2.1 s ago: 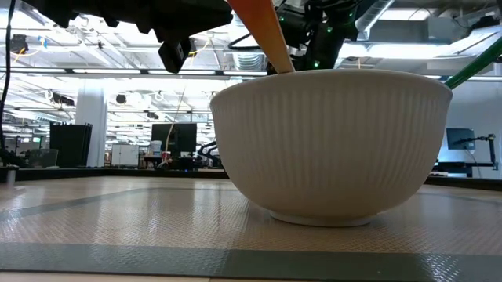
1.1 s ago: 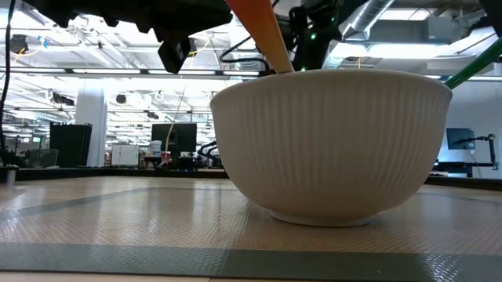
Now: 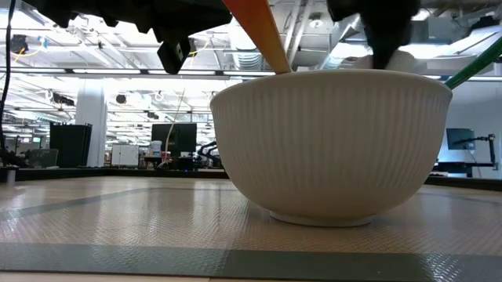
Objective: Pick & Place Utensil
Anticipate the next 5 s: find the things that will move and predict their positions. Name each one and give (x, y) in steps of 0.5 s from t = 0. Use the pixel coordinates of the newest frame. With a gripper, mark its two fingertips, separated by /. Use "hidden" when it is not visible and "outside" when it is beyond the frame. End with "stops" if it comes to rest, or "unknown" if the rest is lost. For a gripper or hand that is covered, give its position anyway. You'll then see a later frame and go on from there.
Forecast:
white cup: (384, 103) (417, 136) (432, 145) (434, 146) stops
robot's right gripper: (373, 73)/(373, 73) (424, 118)/(424, 118) (419, 117)/(417, 118) (420, 79)/(419, 83) (359, 57)/(361, 59) (331, 123)/(334, 124) (323, 163)/(327, 164) (329, 168)/(333, 168) (328, 169)/(333, 169) (334, 171)/(339, 171) (336, 172)/(341, 172)

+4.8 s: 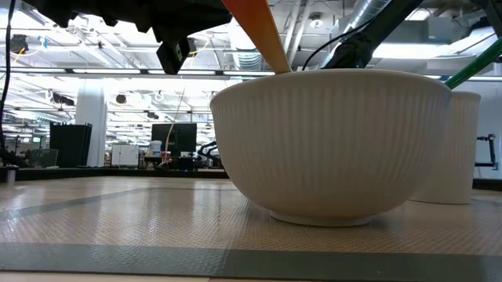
yellow utensil: hidden hidden hidden hidden hidden (370, 70) (366, 79) (364, 85) (364, 85) (366, 88) (376, 63)
robot's left gripper: (231, 16)/(230, 10) (228, 11)/(228, 5) (229, 11)/(228, 5) (229, 11)/(228, 5) (229, 11)/(228, 5) (229, 9)/(229, 3) (229, 8)/(229, 2) (229, 8)/(229, 2) (230, 6)/outside stops
robot's right gripper: (337, 172)/(342, 172) (346, 185)/(352, 185) (345, 186)/(346, 186) (322, 144)/(322, 144) (352, 38)/(352, 39) (372, 82)/(372, 82) (373, 86)/(374, 88) (378, 69)/(381, 76) (372, 44)/(375, 52) (341, 72)/(344, 78) (338, 79)/(339, 81)

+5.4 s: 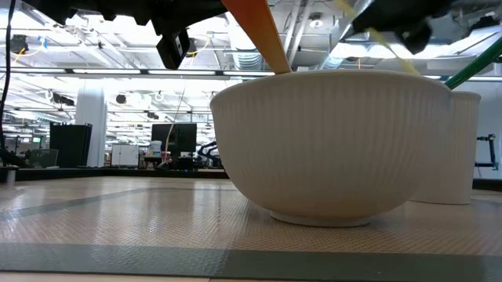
yellow utensil: (384, 43) (395, 53) (368, 62) stops
robot's left gripper: (230, 3)/outside (230, 2)/outside (230, 1)/outside outside outside outside (110, 18)/(107, 16) (113, 29)/(110, 27) (127, 44)/(125, 42) (133, 61)/(131, 59) (134, 70)/(133, 68)
robot's right gripper: (348, 29)/(348, 29) (374, 44)/(374, 44) (377, 25)/(378, 31) outside outside outside (395, 32)/(388, 37) (398, 64)/(392, 67) stops

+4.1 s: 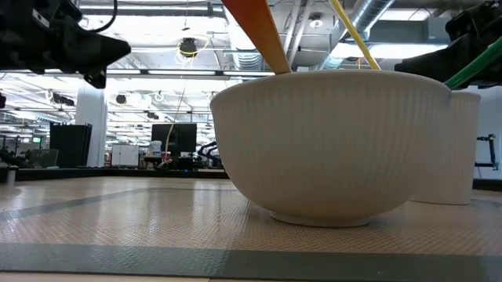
robot's left gripper: (129, 49)/(127, 46) (133, 63)/(131, 61) (134, 70)/(133, 68) stops

